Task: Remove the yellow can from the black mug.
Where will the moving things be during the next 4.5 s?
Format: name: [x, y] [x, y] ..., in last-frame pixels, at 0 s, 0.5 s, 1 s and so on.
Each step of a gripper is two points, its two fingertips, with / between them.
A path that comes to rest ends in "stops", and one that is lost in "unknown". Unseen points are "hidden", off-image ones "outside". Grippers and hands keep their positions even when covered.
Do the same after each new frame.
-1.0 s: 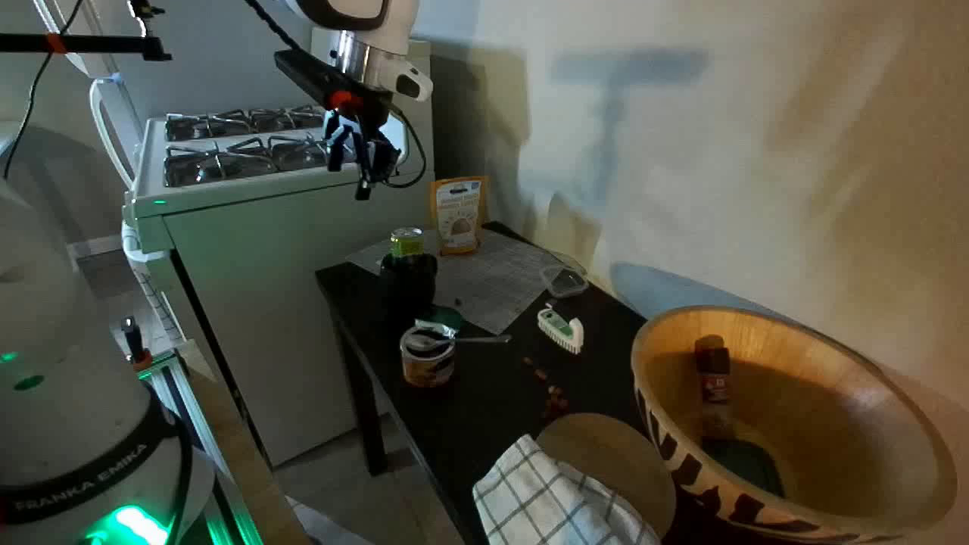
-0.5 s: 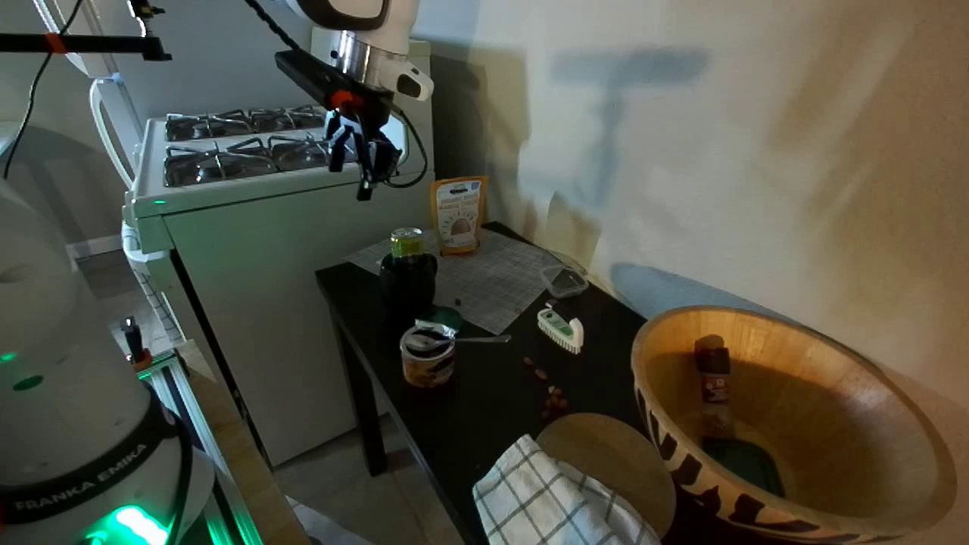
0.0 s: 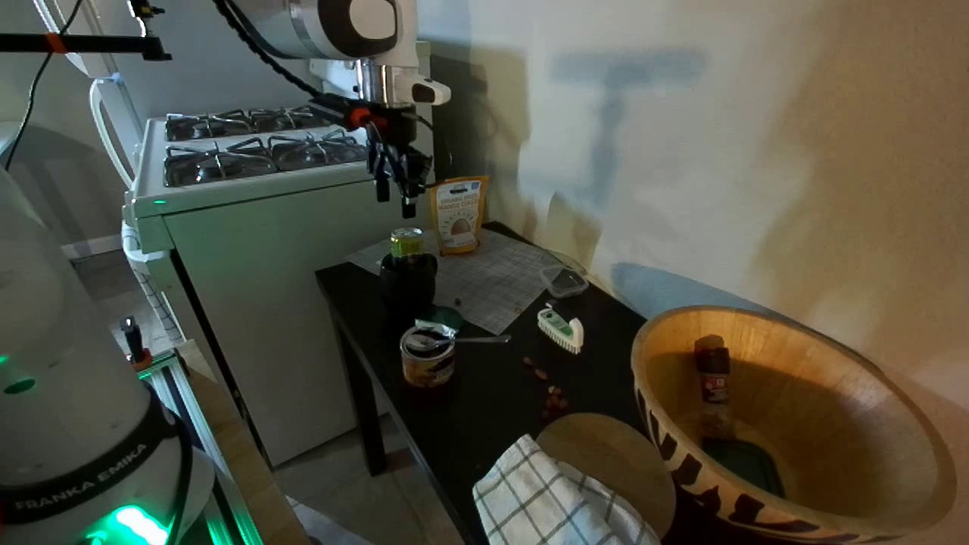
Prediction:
yellow can: [409, 265] [409, 265] [409, 265] [407, 265] [401, 237] [425, 221] [454, 208] [478, 203] [483, 231] [488, 254]
gripper: [411, 217]/[386, 202] [418, 241]/[400, 227] [421, 244]/[405, 232] [419, 246]/[407, 237] [410, 216]/[398, 208] [413, 173]/[401, 164] [465, 154]/[456, 137] [487, 194]/[481, 174] [490, 233]/[486, 214] [499, 245]/[494, 227]

